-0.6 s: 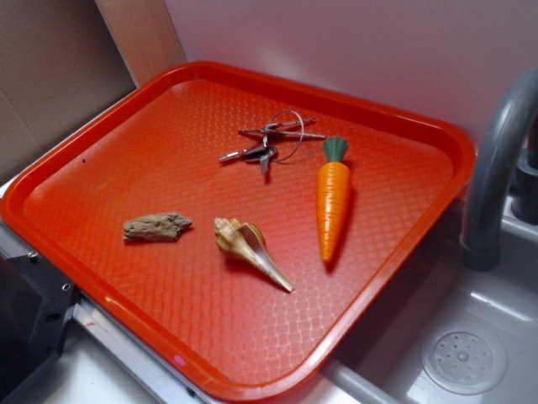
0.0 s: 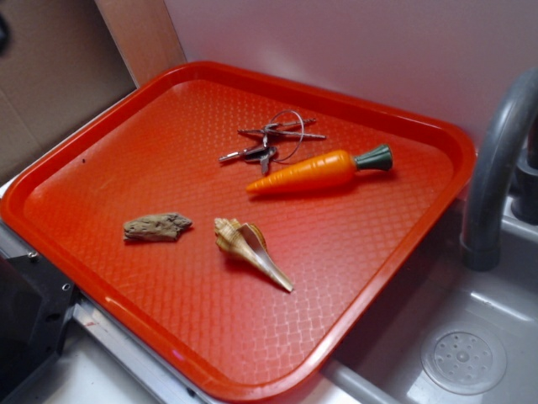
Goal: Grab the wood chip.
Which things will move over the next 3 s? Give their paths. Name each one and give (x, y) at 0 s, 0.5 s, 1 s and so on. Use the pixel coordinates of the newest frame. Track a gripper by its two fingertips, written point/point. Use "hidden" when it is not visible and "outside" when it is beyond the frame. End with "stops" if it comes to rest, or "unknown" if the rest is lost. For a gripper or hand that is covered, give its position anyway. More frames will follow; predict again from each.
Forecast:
brown wood chip: (156, 227) (156, 227) (156, 227) (156, 228) (156, 229) (132, 210) (108, 190)
orange toy carrot: (321, 172) (321, 173) (321, 175) (325, 178) (332, 183) (334, 183) (337, 184)
robot's right gripper: outside/(17, 43) (121, 149)/(115, 201) (134, 178)/(131, 224) (134, 177)/(131, 223) (170, 209)/(164, 255) (188, 223)/(185, 254) (152, 206)/(150, 233)

